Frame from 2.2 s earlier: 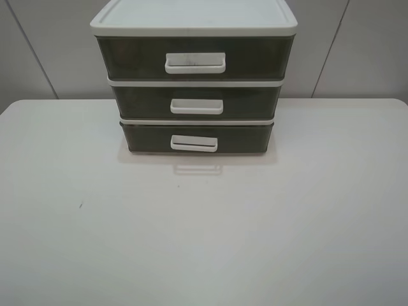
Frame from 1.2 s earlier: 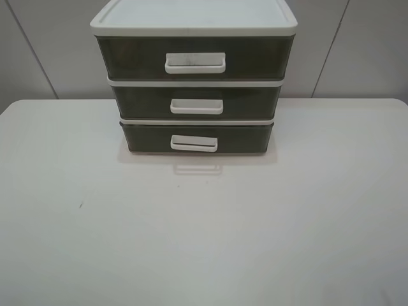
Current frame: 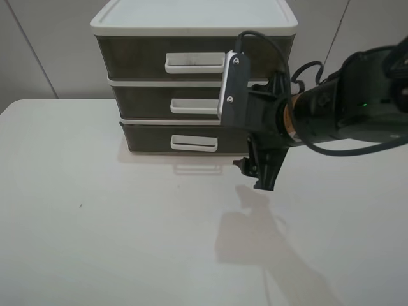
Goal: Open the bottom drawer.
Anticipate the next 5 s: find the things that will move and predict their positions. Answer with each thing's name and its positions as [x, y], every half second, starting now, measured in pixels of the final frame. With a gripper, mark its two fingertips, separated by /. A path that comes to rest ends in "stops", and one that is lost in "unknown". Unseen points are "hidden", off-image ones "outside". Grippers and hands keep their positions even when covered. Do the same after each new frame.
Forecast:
translucent brown drawer with white handle: [197, 131] [197, 131] [197, 131] [197, 131] [197, 131] [197, 131] [197, 131] [197, 132] [197, 134] [196, 142] [195, 148]
black robot gripper: [233, 163]/[242, 106] [213, 196]/[211, 144] [206, 186]/[206, 140] [199, 176]/[202, 136] [195, 172]/[199, 133] [194, 172]/[197, 134] [193, 172]/[195, 137] [193, 164]/[194, 142] [194, 154]/[194, 150] [194, 167]/[194, 163] [191, 179]/[192, 174]

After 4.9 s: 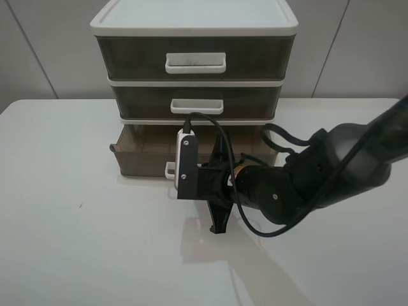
translucent brown drawer with white handle: [194, 147] [196, 155] [194, 160] stops
black robot gripper: [191, 177]/[191, 172] [193, 189]/[194, 184] [189, 198]/[189, 193] [189, 212]/[189, 185] [186, 215]/[193, 160] [247, 169]/[282, 121] outside outside outside outside outside

